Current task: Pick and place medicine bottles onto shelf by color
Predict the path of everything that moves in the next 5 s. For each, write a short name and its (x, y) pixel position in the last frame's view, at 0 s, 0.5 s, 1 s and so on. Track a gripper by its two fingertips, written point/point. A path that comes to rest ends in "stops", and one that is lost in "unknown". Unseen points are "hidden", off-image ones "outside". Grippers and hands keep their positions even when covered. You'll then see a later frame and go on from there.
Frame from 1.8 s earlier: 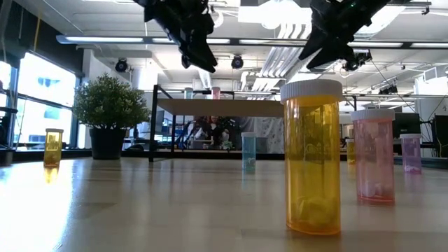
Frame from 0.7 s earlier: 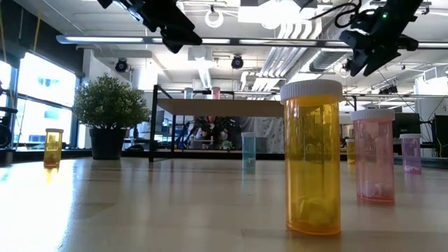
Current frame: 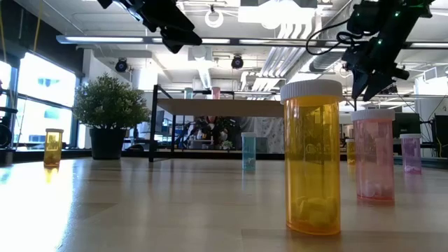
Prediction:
robot's left gripper: (201, 43)/(194, 31) (201, 42)/(194, 30) (204, 38)/(198, 26) (206, 37)/(200, 24) (206, 37)/(201, 23) (206, 37)/(200, 24) (206, 36)/(200, 24) stops
robot's right gripper: (353, 99)/(363, 102) (361, 121)/(364, 122) (356, 130)/(360, 132) (357, 128)/(359, 129) (342, 119)/(352, 123) (346, 122)/(359, 125) (346, 128)/(361, 131) (345, 136)/(360, 138) (344, 144)/(359, 146) (347, 144)/(358, 145) (350, 144)/(359, 144)

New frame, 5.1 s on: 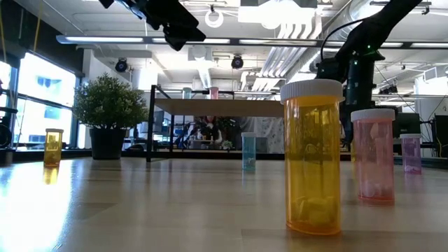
yellow pill bottle: (356, 150) (349, 120) (336, 88) (316, 65) (288, 59) (267, 69) (258, 87) (251, 89) (252, 91) stops
robot's left gripper: (205, 39)/(198, 27) (203, 38)/(200, 29) (197, 30)/(195, 22) (195, 36)/(195, 29) (192, 40)/(192, 33) (191, 42)/(191, 34) stops
robot's right gripper: (350, 143)/(358, 143) (347, 115)/(355, 116) (337, 82)/(344, 84) (315, 51)/(320, 54) (286, 49)/(291, 52) (265, 63)/(270, 66) (256, 81)/(260, 83) (252, 82)/(254, 83) (251, 87)/(254, 89) stops

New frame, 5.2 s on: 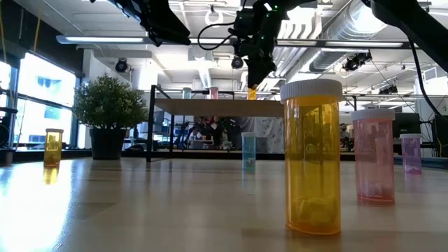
robot's left gripper: (190, 43)/(189, 36) (190, 44)/(189, 37) (190, 44)/(189, 37) (190, 44)/(189, 37) (189, 44)/(189, 37) (174, 46)/(172, 38) (149, 52)/(143, 41) (93, 42)/(75, 21) outside outside outside
robot's right gripper: (251, 88)/(254, 89) (251, 90)/(254, 91) (249, 89)/(253, 91) (250, 90)/(254, 91) (247, 84)/(251, 85) (254, 68)/(258, 71) (256, 56)/(259, 61) (273, 52)/(277, 58) (283, 54)/(289, 64) (284, 63)/(291, 70) (277, 53)/(284, 62)

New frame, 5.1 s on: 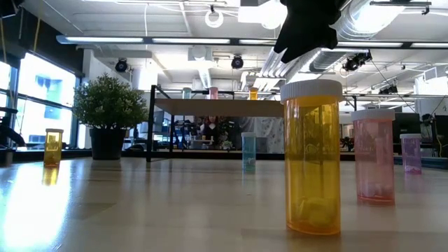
blue pill bottle: hidden hidden hidden hidden hidden hidden (116, 36) (166, 38) (179, 45) (181, 67) (181, 85)
robot's left gripper: outside outside outside outside outside outside (107, 39)/(90, 28) (176, 34)/(174, 30) (183, 40)/(184, 38) (183, 64)/(185, 62) (183, 82)/(185, 80)
robot's right gripper: (277, 53)/(284, 62) (276, 52)/(283, 61) (273, 50)/(280, 59) (273, 49)/(280, 59) (273, 49)/(279, 59) (262, 38)/(270, 50) (259, 33)/(265, 45) (256, 42)/(262, 52) (267, 44)/(273, 51) (277, 64)/(283, 68) (282, 69)/(287, 72)

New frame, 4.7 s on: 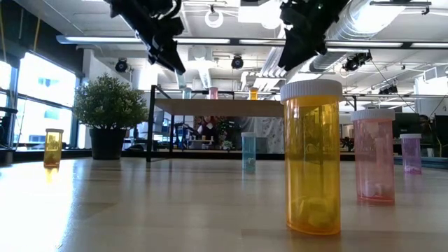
blue pill bottle: (180, 77) (181, 87) (182, 91) stops
robot's left gripper: (181, 74)/(183, 73) (183, 84)/(185, 82) (183, 88)/(185, 86) (182, 89)/(184, 87) (183, 88)/(185, 87) (181, 89)/(183, 88) (180, 90)/(183, 88) (181, 89)/(184, 87) (179, 75)/(182, 74) (177, 61)/(177, 58) (170, 60)/(166, 53)
robot's right gripper: (280, 67)/(286, 71) (281, 68)/(286, 72) (281, 68)/(287, 72) (281, 68)/(287, 72) (281, 68)/(287, 72) (281, 69)/(287, 72) (282, 69)/(287, 72) (282, 69)/(287, 73) (283, 69)/(288, 73) (289, 67)/(292, 71) (315, 83)/(318, 89)

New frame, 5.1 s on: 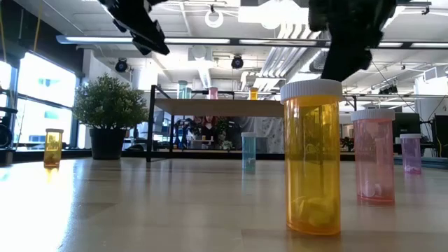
purple pill bottle: (411, 154) (411, 154) (411, 154) (411, 154) (411, 154) (411, 154) (411, 154) (411, 154) (413, 154) (417, 154) (381, 120)
robot's left gripper: (168, 54)/(163, 45) (148, 39)/(138, 27) (134, 27)/(119, 13) (134, 27)/(119, 14) (137, 24)/(122, 9) (146, 23)/(134, 10) (148, 25)/(136, 12) (148, 25)/(136, 12) (148, 25)/(136, 12) (148, 25)/(136, 12) (159, 26)/(150, 15)
robot's right gripper: (323, 82)/(326, 90) (362, 77)/(370, 87) (386, 95)/(401, 98) (407, 99)/(424, 98) (410, 86)/(425, 86) (406, 107)/(422, 111) (408, 123)/(427, 124) (404, 139)/(426, 137) (398, 151)/(419, 148) (405, 152)/(418, 149) (375, 122)/(386, 122)

